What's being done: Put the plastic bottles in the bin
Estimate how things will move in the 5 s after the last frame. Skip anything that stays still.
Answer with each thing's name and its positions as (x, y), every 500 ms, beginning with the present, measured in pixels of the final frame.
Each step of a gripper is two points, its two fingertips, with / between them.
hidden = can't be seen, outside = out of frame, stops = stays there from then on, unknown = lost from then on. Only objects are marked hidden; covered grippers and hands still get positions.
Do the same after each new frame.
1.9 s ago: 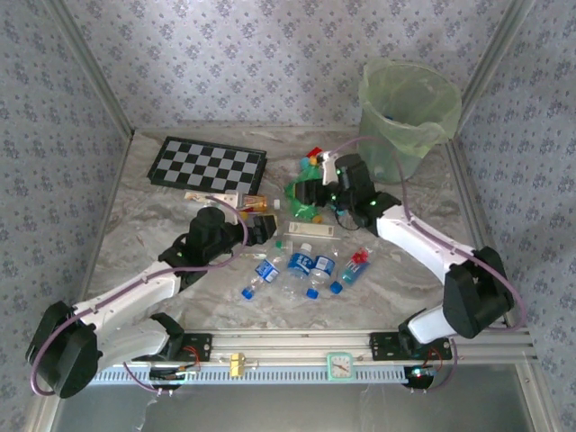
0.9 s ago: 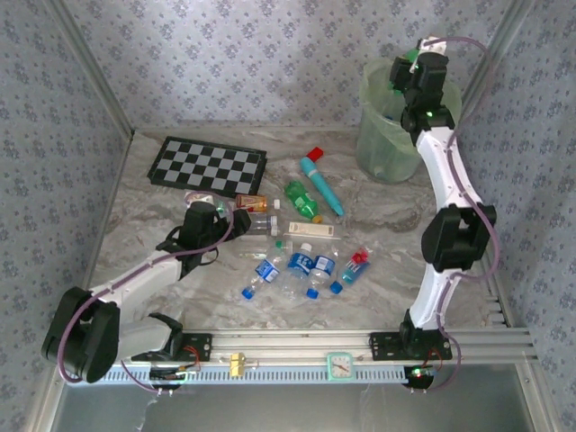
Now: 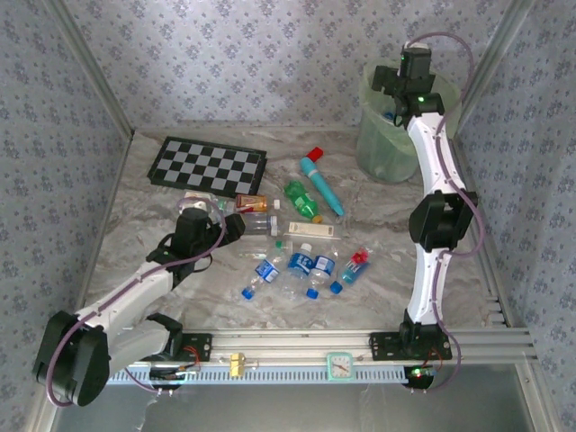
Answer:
blue-label bottle with blue cap: (265, 274) (265, 274) (265, 274) (265, 274) (265, 274) (261, 271) (261, 273) (262, 270) (263, 257) (272, 228) (276, 219)
left gripper: (239, 215)/(244, 229) (240, 216)/(245, 230) (248, 226)/(251, 240) (267, 257)/(266, 273) (271, 268)/(268, 286) (271, 271)/(271, 289) (270, 274)/(273, 290) (262, 269)/(272, 282) (259, 260)/(273, 270) (266, 237)/(283, 242) (271, 228)/(289, 234)
right gripper: (376, 67)/(373, 87) (351, 95)/(350, 117) (314, 188)/(315, 209) (306, 198)/(304, 218) (307, 197)/(305, 216) (307, 197)/(305, 216) (308, 198)/(306, 218) (307, 198)/(305, 218) (305, 198)/(302, 217) (290, 197)/(287, 215) (281, 197)/(279, 215)

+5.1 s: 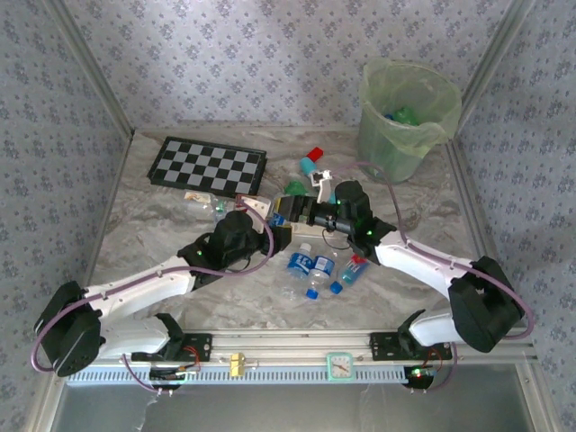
blue-label bottle with blue cap: (276, 219) (277, 218) (318, 185) (352, 136) (380, 85) (388, 88) (391, 105) hidden (392, 114) stops
left gripper: (272, 228)/(290, 233) (275, 228)/(295, 233) (274, 213)/(281, 226) (269, 211)/(272, 226) (262, 213)/(266, 228) (258, 214)/(261, 229) stops
right gripper: (280, 197)/(278, 215) (281, 197)/(281, 213) (318, 161)/(316, 177) (349, 112)/(346, 130) (376, 62)/(372, 82) (376, 58)/(372, 79) (368, 66)/(365, 88) (339, 121)/(337, 143) (338, 195)/(336, 215) (351, 238)/(350, 255) (342, 252)/(359, 265)

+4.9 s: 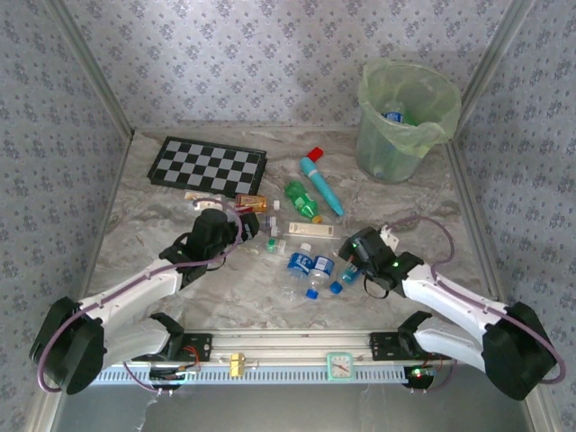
bottle with red flower label: (353, 269) (353, 269) (360, 228) (367, 187) (381, 139) (399, 87) (397, 97) (383, 109) hidden (383, 109) (383, 109)
left gripper: (255, 214)/(258, 229) (252, 213)/(256, 228) (252, 213)/(256, 228) (251, 213)/(256, 228) (249, 213)/(253, 228) (245, 213)/(250, 228) (245, 215)/(249, 230) (247, 219)/(250, 235) (260, 229)/(262, 246) (285, 253)/(284, 270) (288, 265)/(296, 281)
right gripper: (343, 250)/(359, 264) (340, 257)/(358, 270) (348, 214)/(358, 229) (357, 170)/(358, 187) (372, 119)/(369, 139) (392, 65)/(386, 85) (394, 69)/(385, 88) (389, 65)/(380, 85) (347, 92)/(342, 114) (320, 185)/(320, 206) (327, 200)/(325, 220)

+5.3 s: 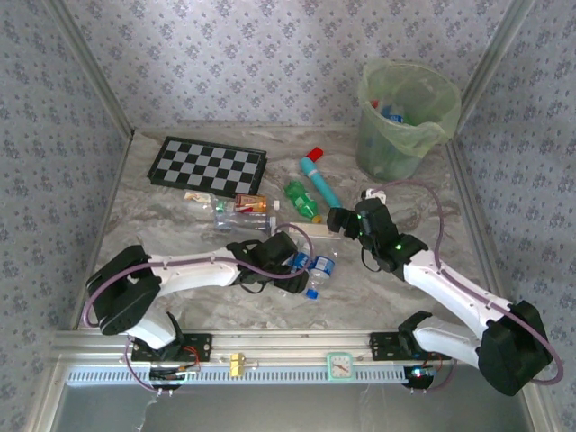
blue-label bottle with white cap: (297, 272) (296, 265) (294, 253) (289, 222) (291, 216) (305, 205) (332, 173) (361, 132) (391, 90) (398, 103) (405, 117)
left gripper: (289, 273)/(304, 287) (284, 272)/(300, 283) (280, 265)/(296, 273) (280, 237)/(297, 242) (282, 231)/(300, 236) (276, 226)/(293, 231) (263, 221)/(277, 228) (247, 218)/(258, 229) (232, 215)/(239, 229) stops
right gripper: (330, 209)/(328, 229) (327, 207)/(325, 227) (320, 206)/(318, 225) (298, 204)/(296, 223) (288, 205)/(288, 223) (298, 195)/(298, 212) (324, 161)/(322, 178) (354, 116)/(349, 133) (384, 71)/(376, 88) (357, 108)/(352, 127) (330, 146)/(327, 166)

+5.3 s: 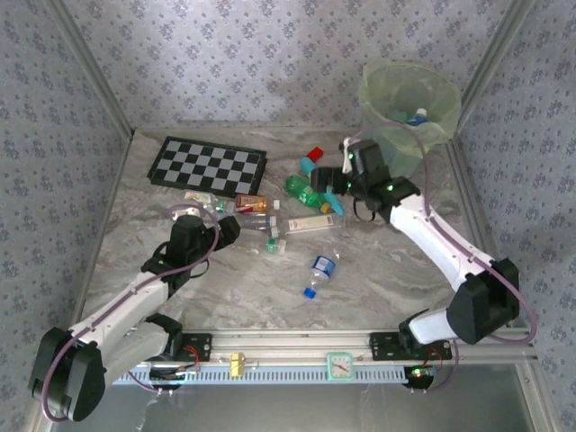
blue-label bottle with blue cap: (321, 271) (321, 271) (321, 271) (320, 270) (321, 268) (339, 230) (370, 171) (401, 112) (407, 96) (395, 108) (401, 112)
left gripper: (234, 217)/(239, 232) (239, 219)/(244, 235) (246, 222)/(250, 237) (253, 222)/(256, 238) (253, 220)/(256, 236) (250, 216)/(254, 232) (246, 215)/(250, 231) (242, 216)/(248, 231) (239, 216)/(245, 232) (236, 217)/(241, 233) (233, 218)/(241, 234)
right gripper: (313, 168)/(312, 189) (304, 218)/(306, 239) (298, 245)/(306, 262) (299, 263)/(326, 267) (306, 265)/(326, 266) (327, 217)/(335, 229) (363, 150)/(362, 168) (400, 88)/(396, 107) (411, 64)/(404, 82) (405, 63)/(394, 81) (370, 97)/(363, 118)

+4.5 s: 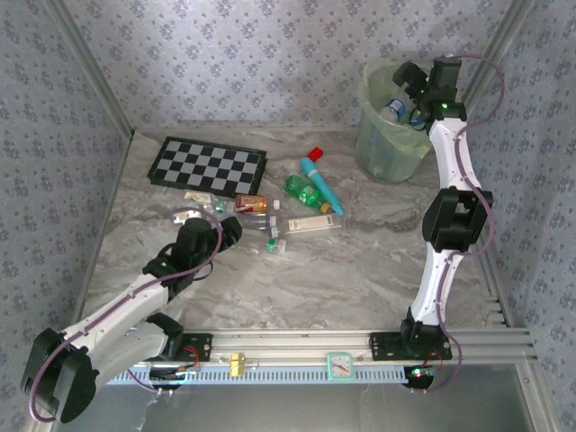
blue-label bottle with blue cap: (395, 108) (401, 112) (407, 115) stops
clear bottle with green neck band: (252, 243) (252, 243) (252, 243) (252, 243) (252, 243) (253, 241) (251, 238) (250, 222) (258, 217) (263, 215) (276, 208)
left gripper: (236, 217)/(241, 233) (233, 218)/(241, 234) (231, 219)/(241, 234) (241, 219)/(246, 238) (242, 226)/(233, 258) (244, 228)/(237, 259) (245, 224)/(236, 251) (249, 203)/(240, 224) (259, 195)/(248, 218) (265, 191)/(253, 217) (260, 189)/(250, 213)
right gripper: (405, 63)/(394, 81) (370, 97)/(363, 118) (335, 134)/(333, 156) (316, 188)/(316, 210) (308, 202)/(310, 223) (309, 201)/(310, 222) (298, 203)/(301, 224) (271, 219)/(277, 238) (258, 225)/(265, 242) (260, 223)/(267, 239) (270, 215)/(276, 230)

